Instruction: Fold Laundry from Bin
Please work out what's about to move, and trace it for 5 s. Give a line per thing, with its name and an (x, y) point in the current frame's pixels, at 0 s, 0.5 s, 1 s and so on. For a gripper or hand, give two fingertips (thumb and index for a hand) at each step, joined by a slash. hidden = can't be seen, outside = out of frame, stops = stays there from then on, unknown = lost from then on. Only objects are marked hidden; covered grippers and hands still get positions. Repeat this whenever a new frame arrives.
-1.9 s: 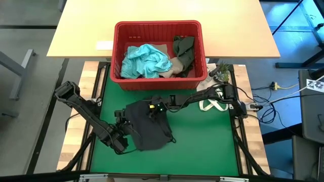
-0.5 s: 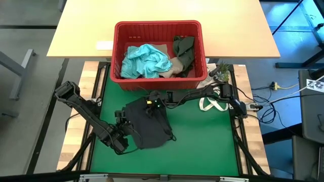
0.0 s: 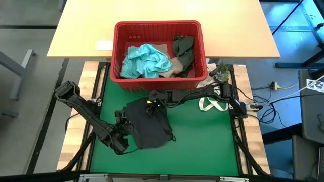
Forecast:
dark gray shorts: (148, 123) (148, 123) (148, 123) (148, 123) (148, 123) (148, 123) (148, 121) (150, 116) stops
robot's left gripper: (129, 122)/(129, 126) (129, 122)/(129, 126) (129, 122)/(130, 127) (129, 122)/(130, 127) (129, 122)/(130, 127) (130, 122)/(130, 127) (130, 123)/(131, 127) (132, 124)/(132, 129) (140, 131)/(141, 136) (149, 127)/(150, 132) (160, 119)/(162, 123)
robot's right gripper: (145, 107)/(149, 101) (142, 106)/(145, 101) (143, 106)/(147, 100) (143, 107)/(147, 101) (140, 108)/(144, 102) (141, 106)/(143, 104) (147, 99)/(148, 99) (153, 97)/(154, 96) (153, 99)/(156, 94) (157, 97)/(160, 90) (168, 103)/(170, 96)

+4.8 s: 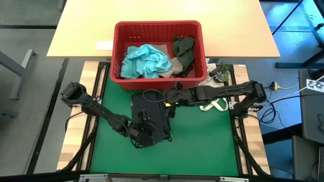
dark gray shorts: (150, 116) (150, 116) (150, 116) (144, 116) (132, 117) (122, 118) stops
robot's left gripper: (156, 123)/(157, 128) (162, 117)/(164, 121) (160, 118)/(161, 123) (152, 121)/(153, 125) (136, 121)/(137, 125) (126, 121)/(127, 125) (126, 123)/(127, 128) (134, 127)/(135, 132) (146, 124)/(147, 129) (148, 119)/(149, 124) (148, 117)/(150, 121)
robot's right gripper: (163, 102)/(165, 95) (174, 103)/(177, 95) (178, 109)/(181, 103) (174, 115)/(176, 109) (172, 117)/(174, 111) (172, 117)/(174, 111) (169, 117)/(172, 111) (158, 110)/(160, 103) (161, 72)/(164, 65) (164, 65)/(168, 59) (160, 67)/(162, 61)

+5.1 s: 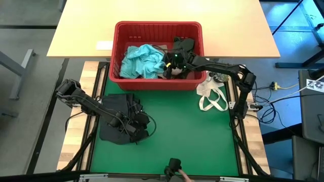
turquoise shorts: (144, 62) (143, 62) (143, 62) (143, 62) (145, 61) (155, 59) (168, 58) (171, 59) stops
human hand: (177, 180)/(179, 170) (178, 180)/(180, 170) (178, 180)/(180, 170) (181, 180)/(183, 171) (184, 181)/(186, 172) outside outside outside outside outside outside
robot's left gripper: (148, 117)/(150, 121) (148, 117)/(150, 121) (148, 117)/(150, 121) (148, 117)/(150, 121) (148, 116)/(150, 120) (149, 112)/(151, 116) (153, 96)/(155, 100) (149, 72)/(152, 76) (146, 58)/(149, 62) stops
robot's right gripper: (159, 67)/(162, 61) (159, 67)/(162, 61) (162, 65)/(163, 61) (162, 62)/(162, 61) (167, 50)/(167, 50) (178, 30)/(178, 30) (192, 23)/(192, 23) (191, 28)/(191, 28) stops

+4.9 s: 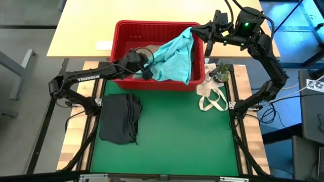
turquoise shorts: (171, 59) (171, 54) (172, 49) (171, 46) (174, 53) (175, 69) (171, 82) (169, 88) (167, 93) (168, 96) (169, 96)
robot's left gripper: (147, 56)/(152, 63) (150, 58)/(150, 58) (145, 46)/(145, 46) (129, 29)/(129, 29) (130, 43)/(130, 43) (135, 64)/(135, 64) (138, 92)/(138, 92) (138, 109)/(138, 109) (140, 125)/(140, 125) (139, 137)/(139, 137) (147, 142)/(147, 142)
robot's right gripper: (191, 28)/(191, 28) (191, 29)/(191, 29) (199, 14)/(199, 14) (208, 2)/(208, 2) (220, 27)/(220, 27) (231, 49)/(231, 49) (218, 69)/(218, 69) (215, 84)/(215, 84) (212, 98)/(212, 98) (205, 114)/(205, 114) (202, 126)/(202, 126)

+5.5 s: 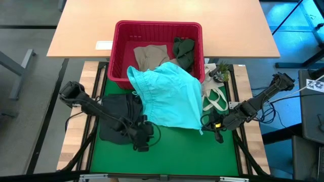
turquoise shorts: (169, 97) (169, 97) (169, 97) (170, 99) (167, 105) (164, 113) (166, 125) (167, 129) (168, 133) stops
robot's left gripper: (154, 131)/(154, 137) (154, 122)/(154, 130) (153, 119)/(153, 126) (153, 125)/(153, 125) (147, 145)/(147, 145) (144, 159)/(144, 159) (142, 167)/(142, 167) (143, 164)/(142, 167) (150, 155)/(149, 160) (161, 135)/(161, 139) (164, 124)/(164, 128)
robot's right gripper: (201, 130)/(201, 130) (201, 130)/(201, 130) (201, 130)/(201, 130) (203, 129)/(203, 129) (207, 137)/(207, 137) (206, 148)/(206, 148) (209, 157)/(209, 157) (208, 158)/(207, 155) (196, 145)/(196, 139) (188, 115)/(191, 110) (187, 108)/(189, 103)

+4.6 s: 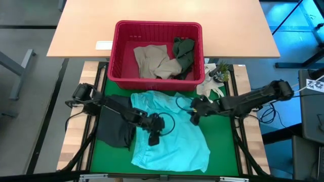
robot's left gripper: (163, 131)/(163, 135) (164, 124)/(164, 128) (163, 122)/(164, 126) (151, 110)/(152, 114) stops
robot's right gripper: (187, 112)/(190, 107) (186, 107)/(189, 102) (188, 101)/(188, 100) (195, 93)/(196, 93) (195, 94)/(195, 93) (196, 96)/(199, 92) (196, 103)/(198, 99) (191, 102)/(194, 98) (193, 103)/(195, 101) (202, 110)/(202, 109) (207, 122)/(207, 121)

